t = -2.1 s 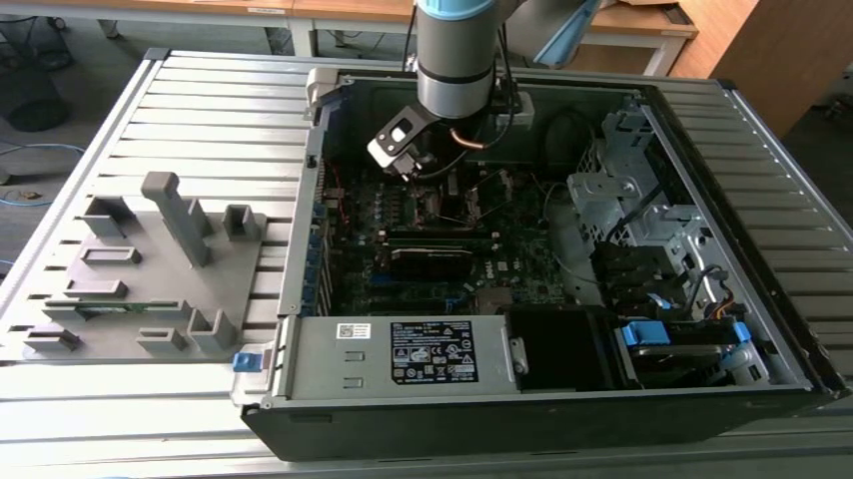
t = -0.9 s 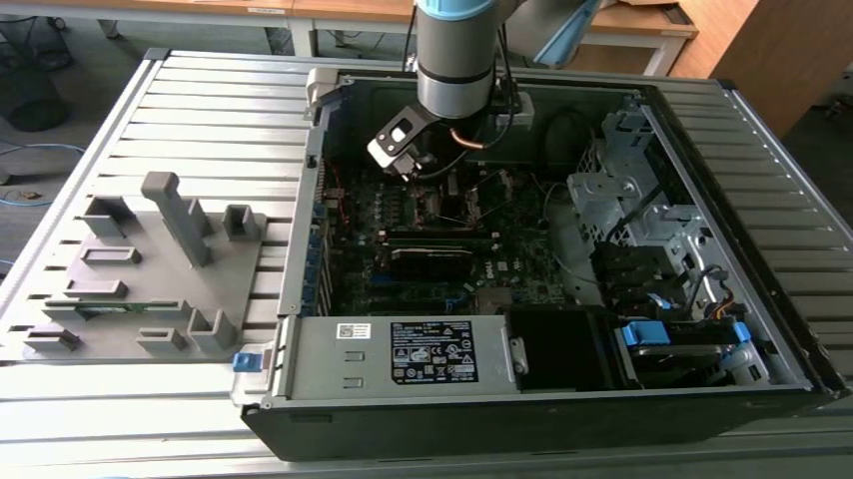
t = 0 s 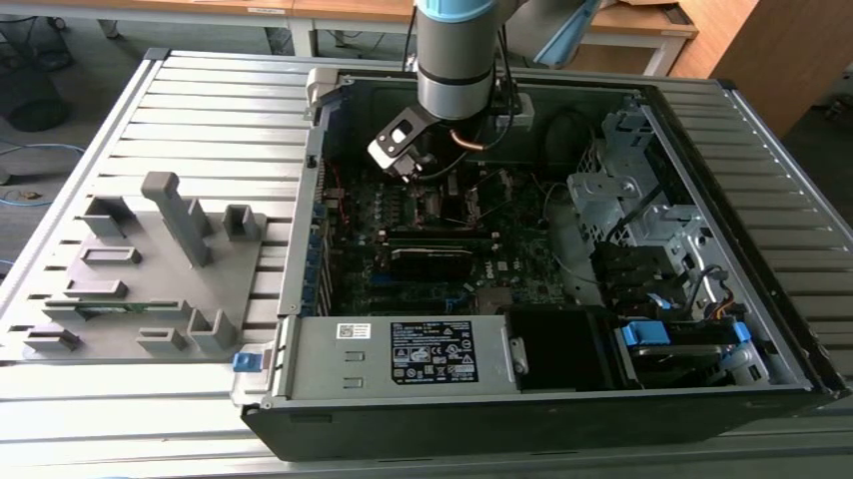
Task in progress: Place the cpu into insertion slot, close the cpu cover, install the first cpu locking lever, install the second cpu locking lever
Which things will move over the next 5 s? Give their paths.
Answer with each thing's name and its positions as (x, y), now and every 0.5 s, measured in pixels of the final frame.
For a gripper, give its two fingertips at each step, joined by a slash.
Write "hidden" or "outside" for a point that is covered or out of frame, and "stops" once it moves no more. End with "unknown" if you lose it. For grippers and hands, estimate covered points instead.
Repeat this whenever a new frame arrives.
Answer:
gripper: (453, 220)/(450, 196) (453, 221)/(450, 194) (454, 219)/(450, 193) (454, 215)/(450, 189) (454, 214)/(451, 187) (454, 214)/(451, 187) (454, 214)/(451, 187) (454, 211)/(451, 191) (453, 206)/(452, 197) stops

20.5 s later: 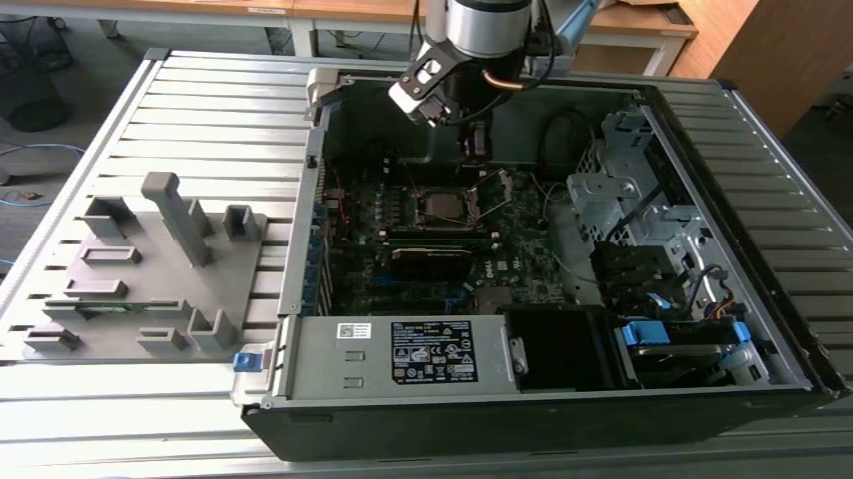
gripper: (470, 174)/(470, 174) (476, 174)/(476, 174) (482, 174)/(482, 174) (489, 174)/(489, 174) (496, 174)/(496, 174) (504, 174)/(504, 174) (511, 174)/(511, 173) (518, 174)/(518, 173) stops

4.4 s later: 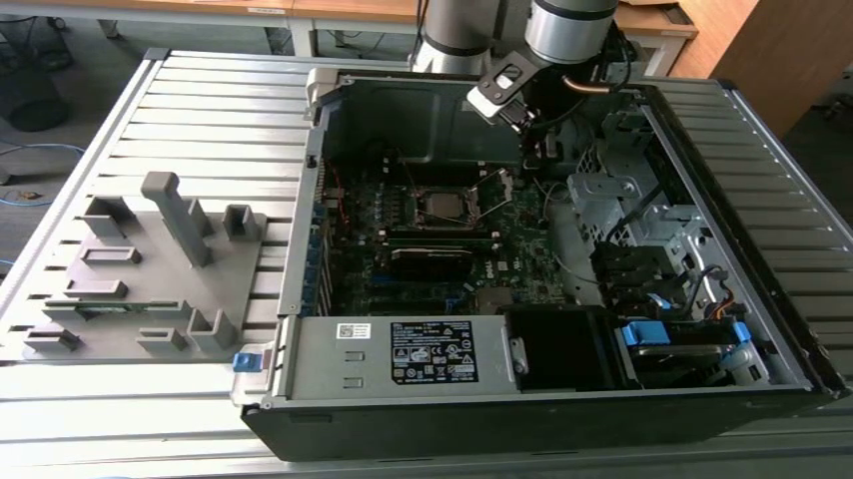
gripper: (526, 174)/(526, 173) (525, 174)/(525, 173) (523, 174)/(523, 174) (524, 174)/(524, 174) (525, 177)/(525, 177) (525, 181)/(525, 181) (524, 184)/(524, 184) (524, 184)/(524, 184) (519, 185)/(519, 184) (508, 185)/(508, 185) (493, 186)/(493, 186)

